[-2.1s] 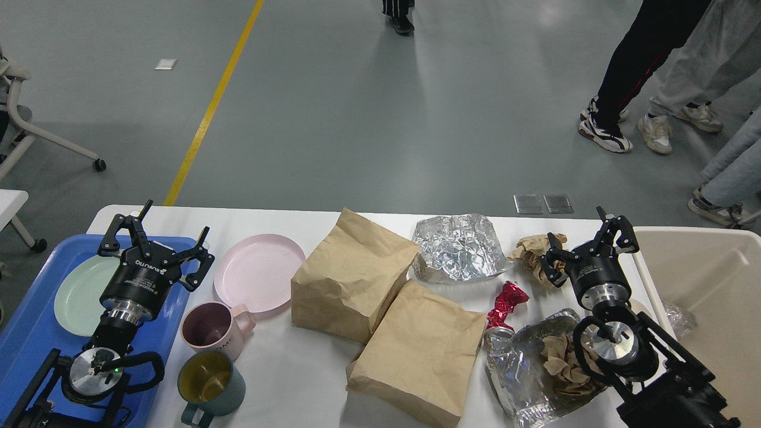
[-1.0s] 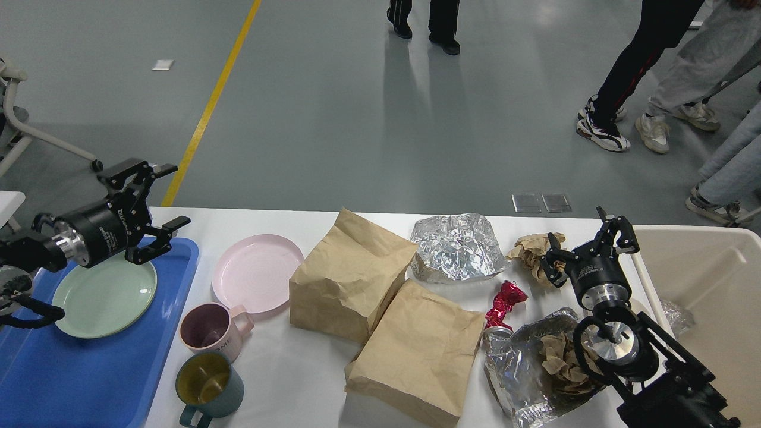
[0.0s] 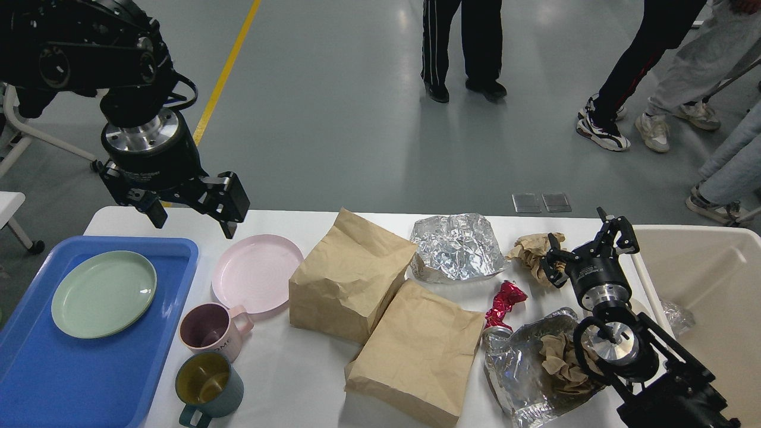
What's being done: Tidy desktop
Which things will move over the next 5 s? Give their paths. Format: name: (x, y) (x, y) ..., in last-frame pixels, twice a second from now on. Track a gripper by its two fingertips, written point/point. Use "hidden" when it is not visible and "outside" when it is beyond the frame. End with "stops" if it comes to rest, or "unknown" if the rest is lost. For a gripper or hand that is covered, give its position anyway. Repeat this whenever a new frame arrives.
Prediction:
dark teal mug: (209, 386) (210, 386) (210, 386) (210, 386) (210, 386) (210, 387) (211, 391) (206, 368) (172, 310) (109, 301) (10, 345)
robot's left gripper: (224, 222)/(162, 211) (259, 272)/(184, 272) (240, 277)/(166, 284) (204, 337)/(142, 348) (208, 378)/(152, 389) (209, 386)/(169, 392) (199, 390)/(194, 391) (187, 394)/(187, 394) (163, 290)/(163, 290) (89, 289)/(89, 289) outside

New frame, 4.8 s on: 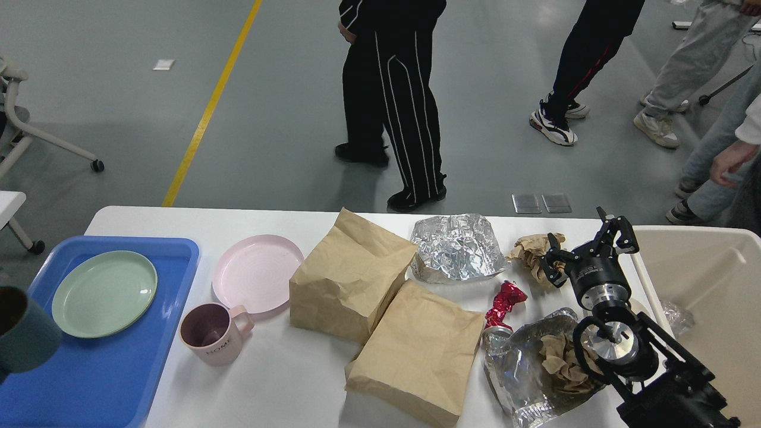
dark teal mug: (18, 333) (1, 360) (9, 358) (19, 357) (31, 360) stops
robot's left gripper: outside outside outside (19, 350)/outside (12, 367)/outside (20, 281)/outside (196, 237)/(130, 244) (257, 260)/(188, 269) (229, 290)/(168, 303) (200, 319)/(150, 342) (208, 331)/(167, 352)

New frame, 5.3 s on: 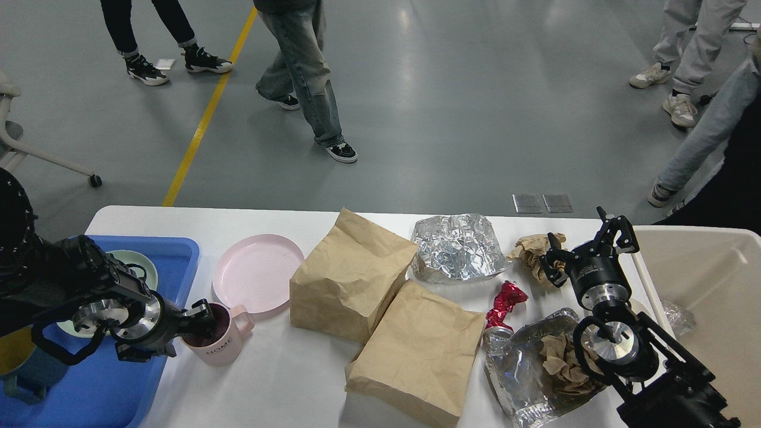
pink HOME mug: (215, 333) (216, 340) (212, 340) (208, 300) (181, 280) (125, 323) (103, 358) (94, 367) stops
robot's left gripper: (202, 334)/(177, 347) (192, 347)/(192, 347) (186, 351)/(186, 351) (171, 271)/(171, 271) (160, 276)/(160, 276) (78, 331)/(78, 331) (61, 360)/(60, 361) (81, 371)/(43, 385) (82, 363)/(21, 387) (84, 293)/(17, 311) (215, 219)/(146, 229)

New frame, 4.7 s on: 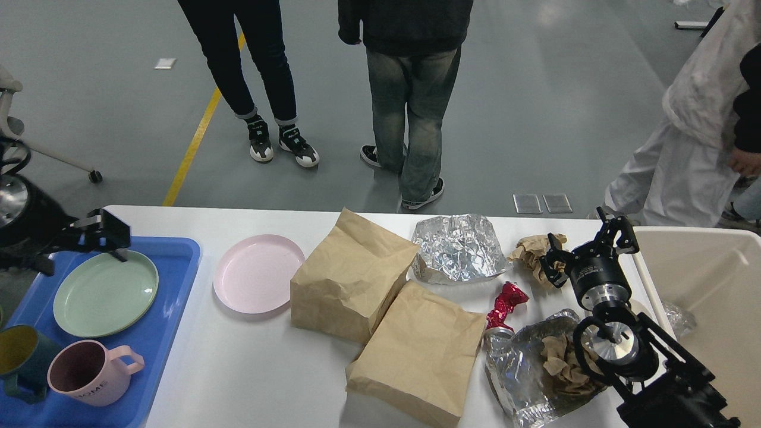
pink plate: (259, 273) (259, 273) (259, 273) (259, 273) (260, 273) (262, 274) (267, 277) (272, 280) (266, 280) (225, 231) (180, 223)
robot's left gripper: (131, 247)/(62, 259) (269, 216)/(201, 226) (241, 235)/(181, 251) (229, 266)/(189, 300) (233, 291)/(206, 329) (234, 290)/(216, 320) (241, 305)/(234, 318) (243, 317)/(243, 317) (242, 317)/(242, 317) (180, 274)/(180, 274) (166, 237)/(166, 237)

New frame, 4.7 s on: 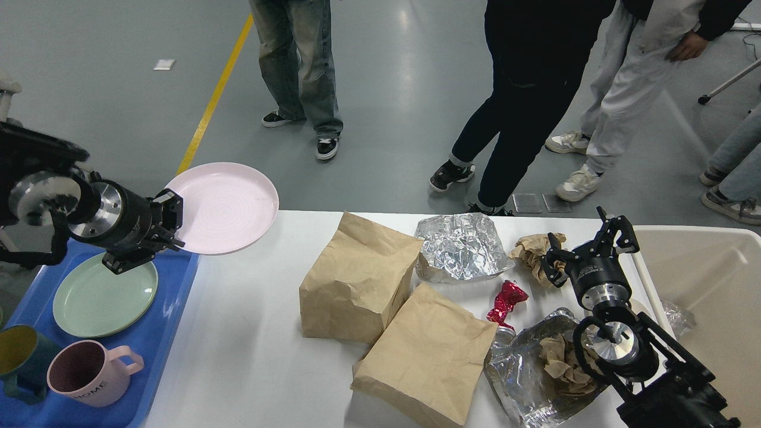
pink plate: (220, 208) (152, 234) (84, 260) (83, 277) (104, 291) stops
robot's left gripper: (174, 246)/(174, 246) (116, 239)/(116, 239) (39, 298)/(39, 298) (41, 318)/(41, 318) (57, 300)/(29, 337) (60, 198)/(33, 244) (154, 82)/(180, 132) (168, 134)/(216, 158) (186, 185)/(235, 198) (174, 177)/(225, 190) (180, 197)/(229, 215)

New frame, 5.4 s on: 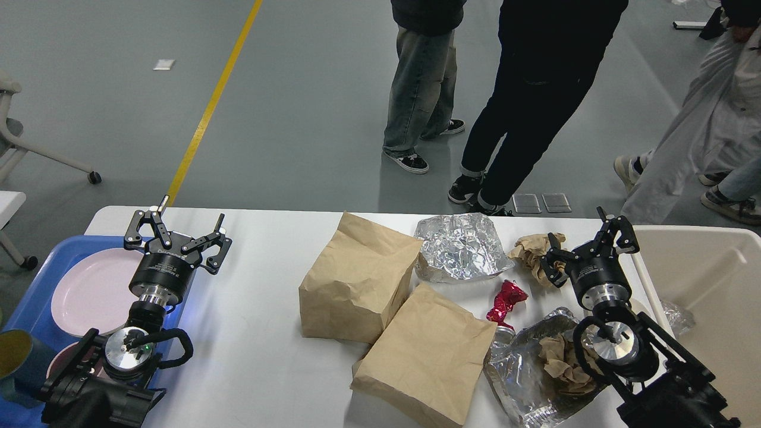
robot's right gripper: (595, 205)/(550, 230) (595, 205)/(550, 229) (595, 205)/(551, 229) (651, 202)/(606, 229) (634, 220)/(593, 249) (625, 193)/(584, 225) (650, 164)/(606, 196) (633, 138)/(628, 185) (535, 174)/(582, 195) (513, 244)/(584, 247) (479, 283)/(541, 300)

